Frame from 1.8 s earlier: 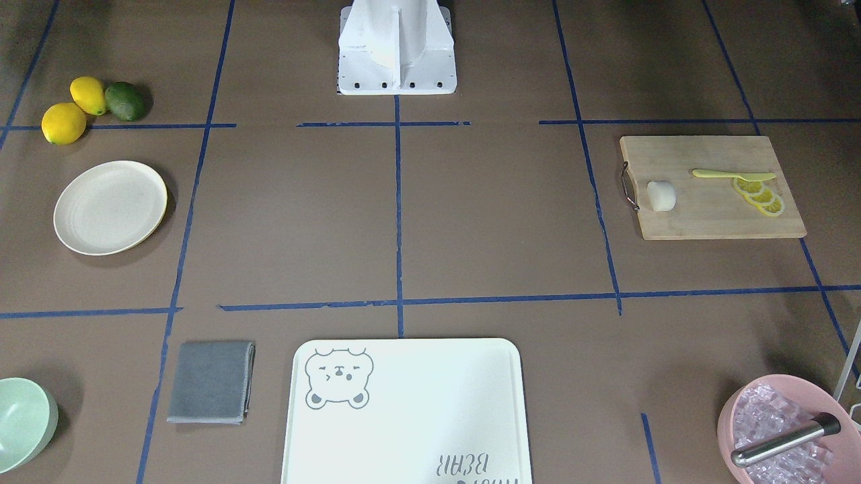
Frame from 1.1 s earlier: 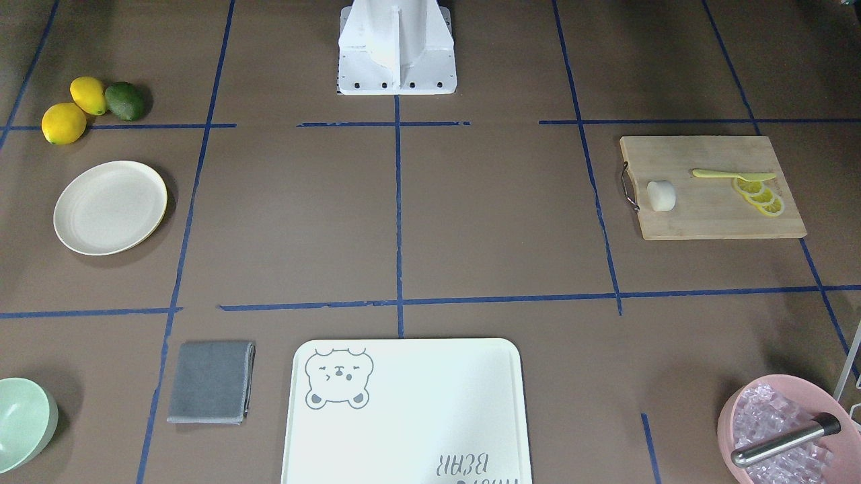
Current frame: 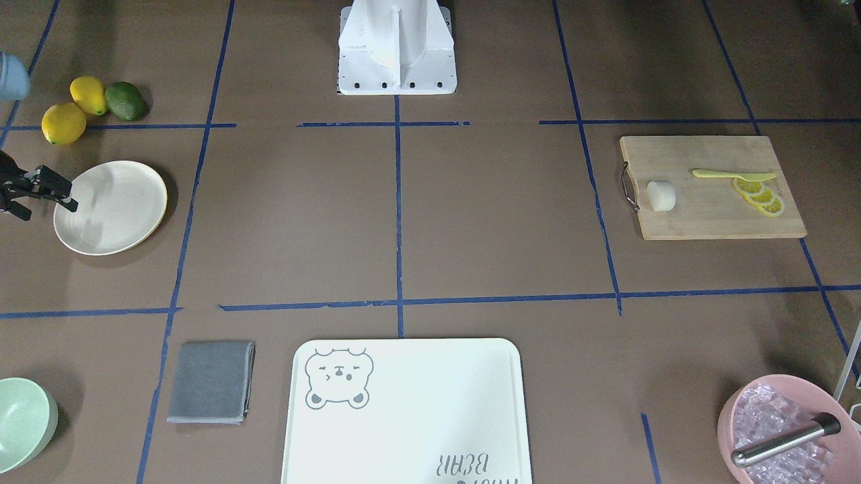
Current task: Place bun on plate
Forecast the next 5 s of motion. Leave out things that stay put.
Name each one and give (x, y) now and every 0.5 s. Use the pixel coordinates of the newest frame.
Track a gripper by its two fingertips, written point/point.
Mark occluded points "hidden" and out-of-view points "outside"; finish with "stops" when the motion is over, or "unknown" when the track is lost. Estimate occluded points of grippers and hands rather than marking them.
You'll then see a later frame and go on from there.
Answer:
round white plate: (110, 207) (111, 207) (112, 207) (182, 210) (319, 216) (373, 213) (405, 210) stops
robot's left gripper: outside outside outside outside outside outside outside outside outside outside/(858, 164) outside/(860, 172)
robot's right gripper: (77, 200)/(33, 207) (80, 202)/(48, 207) (73, 206)/(69, 207) (121, 222)/(119, 223) (269, 221)/(266, 222) (357, 208)/(354, 209) (371, 207)/(354, 211) (350, 197)/(304, 198) (226, 187)/(170, 191) (33, 162)/outside outside

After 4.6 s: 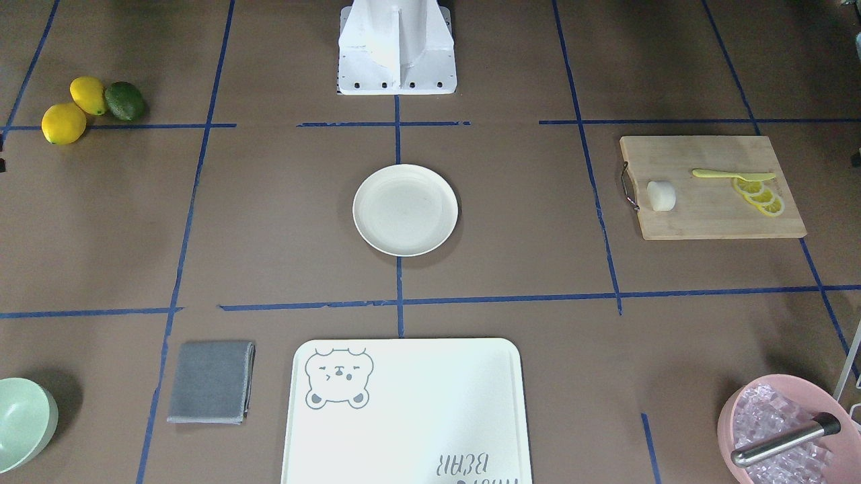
small white bun: (661, 195) (661, 195) (661, 195) (661, 195) (661, 195) (660, 195) (659, 194) (625, 192) (531, 189) (441, 187) (389, 196)
robot's left gripper: outside/(858, 164) outside outside/(849, 187) (806, 204)/(758, 194) (723, 205)/(680, 201) (685, 200)/(645, 198) (670, 202)/(654, 202) (644, 197)/(634, 196) (519, 190)/(508, 191) (420, 188)/(408, 189) (410, 198)/(377, 199)
robot's right gripper: (6, 157)/outside outside stops

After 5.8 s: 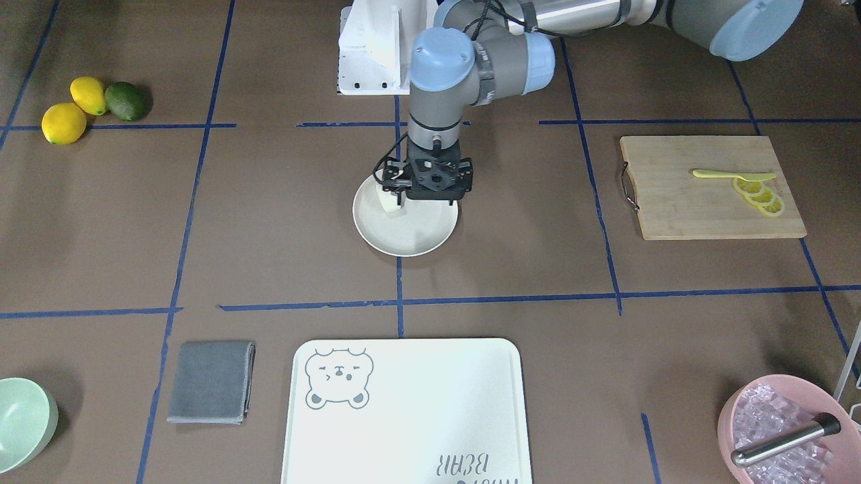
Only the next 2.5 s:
robot's left gripper: (497, 195)/(450, 190) (651, 193)/(601, 178) (819, 178)/(764, 166) outside/(823, 163) outside outside

